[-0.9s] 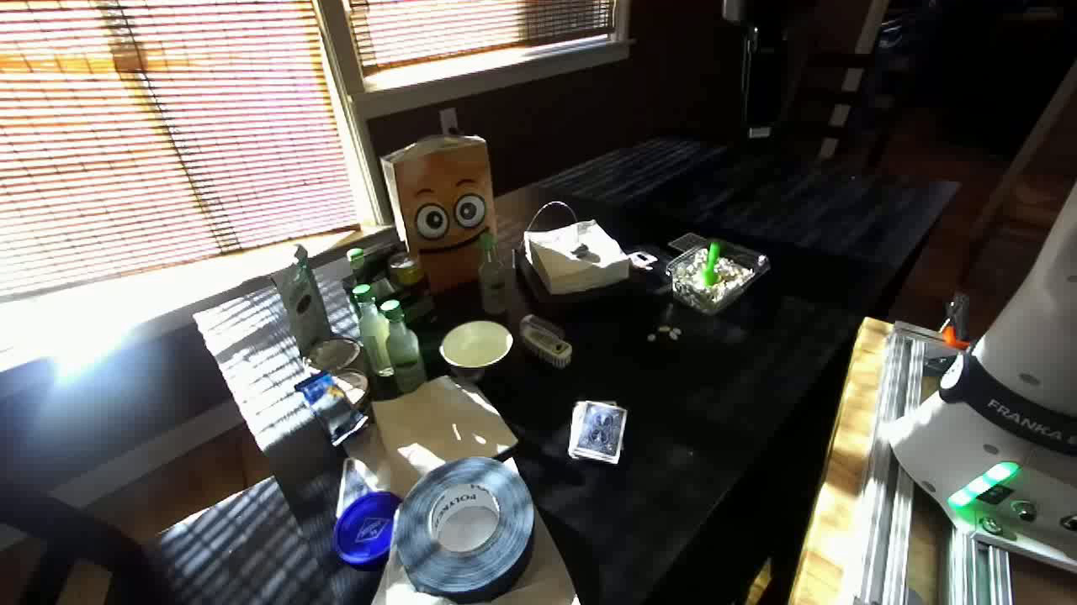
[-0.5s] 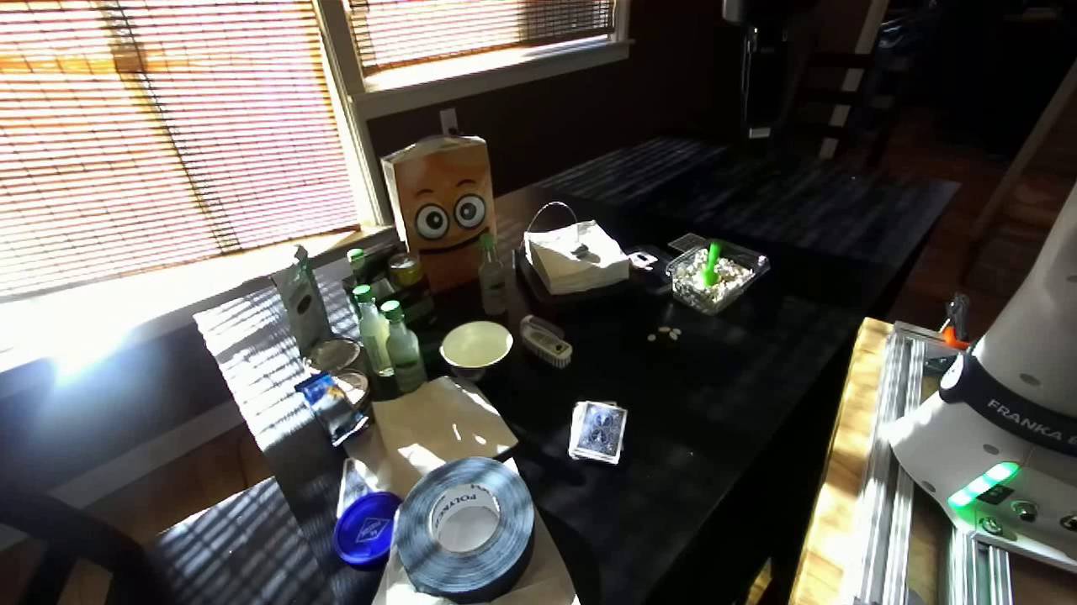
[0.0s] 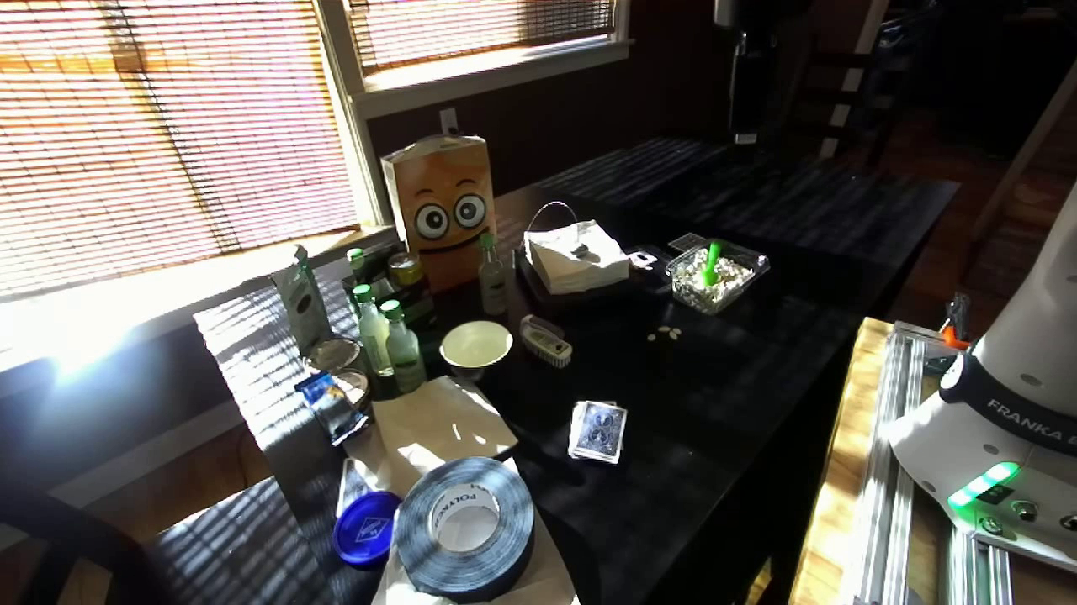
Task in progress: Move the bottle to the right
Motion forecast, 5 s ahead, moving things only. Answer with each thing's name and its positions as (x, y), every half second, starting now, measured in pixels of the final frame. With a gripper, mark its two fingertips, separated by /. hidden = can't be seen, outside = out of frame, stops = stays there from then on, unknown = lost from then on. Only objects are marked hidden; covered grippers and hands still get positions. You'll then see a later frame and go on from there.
gripper: (748, 123)/(740, 160) (644, 205)/(599, 233) (612, 271)/(560, 297) (610, 274)/(559, 302) (615, 274)/(564, 291) (578, 268)/(526, 276) (534, 236)/(484, 248) (532, 230)/(482, 243) (525, 223)/(483, 237) (528, 224)/(488, 239) (515, 240)/(476, 257)

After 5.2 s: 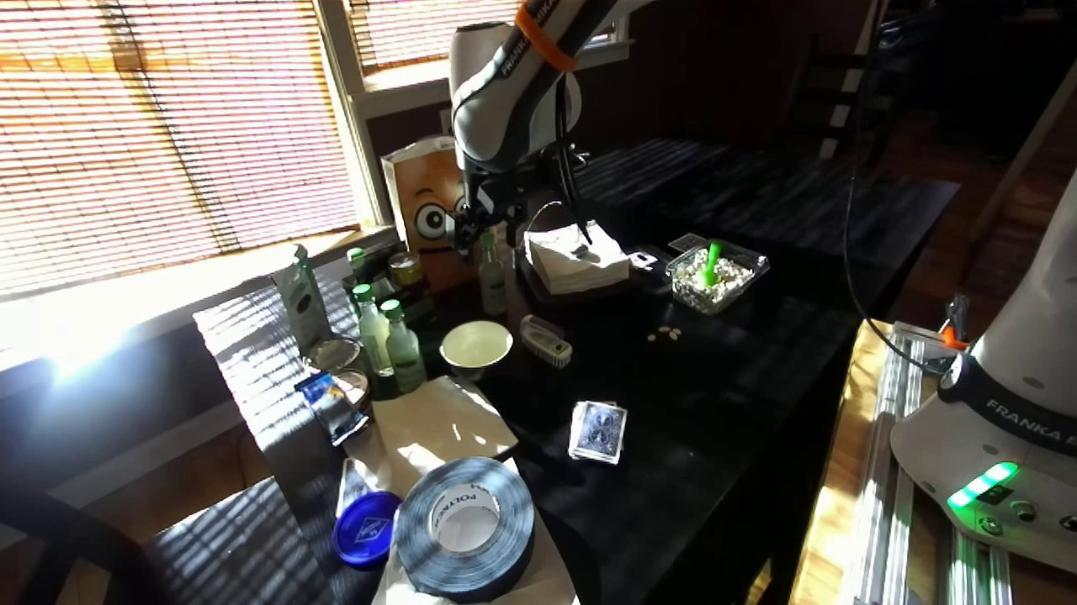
small green-capped bottle: (491, 279) (491, 279) (491, 279) (487, 269) (508, 205) (538, 164) (558, 167) (577, 181) (594, 192) (608, 189) (626, 203)
gripper: (510, 244)/(471, 261) (509, 241)/(472, 256) (500, 249)/(483, 256) (496, 244)/(483, 249) (514, 180)/(500, 181) (557, 126)/(542, 125) (571, 145)/(557, 143) (600, 151)/(588, 148) (603, 173)/(592, 170) (621, 164)/(612, 160) (633, 184)/(624, 181)

